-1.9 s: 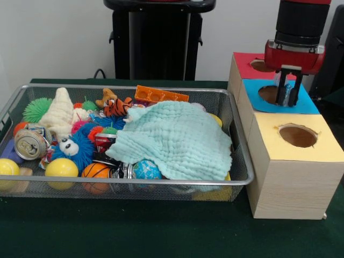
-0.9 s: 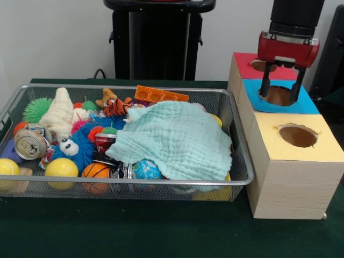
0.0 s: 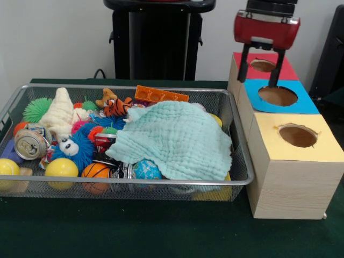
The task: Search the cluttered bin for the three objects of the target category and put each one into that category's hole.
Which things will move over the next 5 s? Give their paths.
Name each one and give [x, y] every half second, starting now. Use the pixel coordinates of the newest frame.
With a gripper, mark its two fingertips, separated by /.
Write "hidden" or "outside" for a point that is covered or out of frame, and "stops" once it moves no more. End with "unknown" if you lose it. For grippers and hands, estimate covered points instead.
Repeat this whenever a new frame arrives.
mint green cloth: [172, 141] [172, 141] [172, 141] [172, 141] [172, 141] [172, 142] [172, 143] [171, 143] [171, 143] [169, 138] [158, 127]
gripper: [264, 84]/[241, 80] [203, 88]/[181, 82] [173, 98]/[151, 92] [189, 114]/[167, 109] [197, 130]/[175, 126] [192, 144]/[171, 139] [188, 147]/[168, 144] [178, 148]/[177, 147] [178, 147]/[178, 147] [173, 130]/[173, 130] [153, 101]/[153, 101]

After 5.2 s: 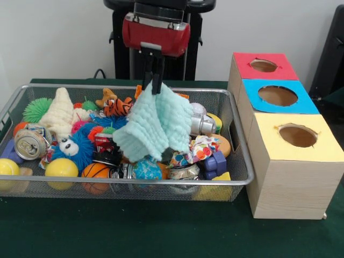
mint green cloth: [154, 123] [142, 115] [120, 104] [113, 96] [110, 94] [99, 92] [80, 84] [60, 76] [59, 82] [76, 108] [82, 135]
gripper: [147, 91]/[147, 91] [133, 83]/[133, 83] [105, 71]/[105, 71] [97, 63]/[97, 63] [95, 62]/[95, 62] [84, 61]/[84, 61] [60, 52]/[60, 52] [37, 41]/[37, 41] [39, 46]/[39, 46] [60, 62]/[41, 60] [57, 66]/[34, 64]

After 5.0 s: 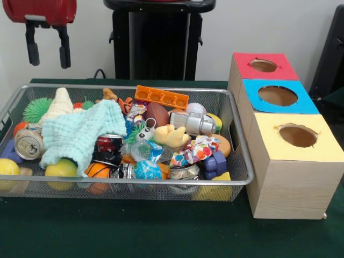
gripper: [57, 66]/[34, 64] [61, 70]/[38, 68] [94, 76]/[69, 75] [135, 92]/[110, 92] [163, 112]/[139, 114] [164, 125]/[141, 127] [153, 136]/[129, 137] [149, 155]/[124, 156] [153, 173]/[129, 174] [147, 165]/[125, 165] [130, 157]/[108, 155]

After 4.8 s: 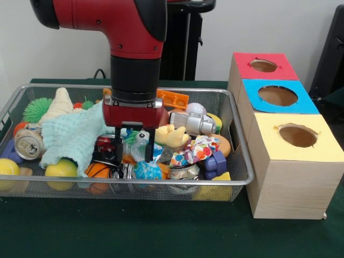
gripper: [141, 161]/[119, 160] [124, 155]/[101, 153] [122, 149]/[100, 147] [130, 141]/[108, 140] [135, 140]/[114, 139] [136, 144]/[115, 143] [141, 147]/[120, 146] [137, 154]/[116, 153] [145, 156]/[123, 158] [162, 146]/[141, 151] [194, 130]/[175, 138]

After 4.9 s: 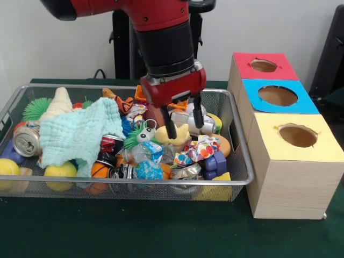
gripper: [194, 130]/[175, 138] [216, 119]/[200, 130] [215, 128]/[200, 140] [221, 136]/[206, 149] [215, 132]/[200, 145] [200, 129]/[186, 143] [183, 130]/[169, 144] [171, 129]/[157, 143] [170, 132]/[156, 146] stops

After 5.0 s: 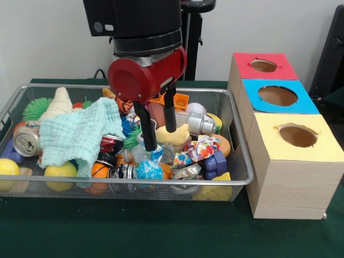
gripper: [169, 134]/[155, 148] [166, 136]/[152, 150] [163, 139]/[151, 154] [160, 150]/[149, 165] [158, 168]/[150, 184] [154, 171]/[148, 188] [148, 168]/[141, 185] [160, 161]/[156, 179] [177, 165]/[174, 184] [165, 165]/[160, 184] [129, 155]/[122, 173]

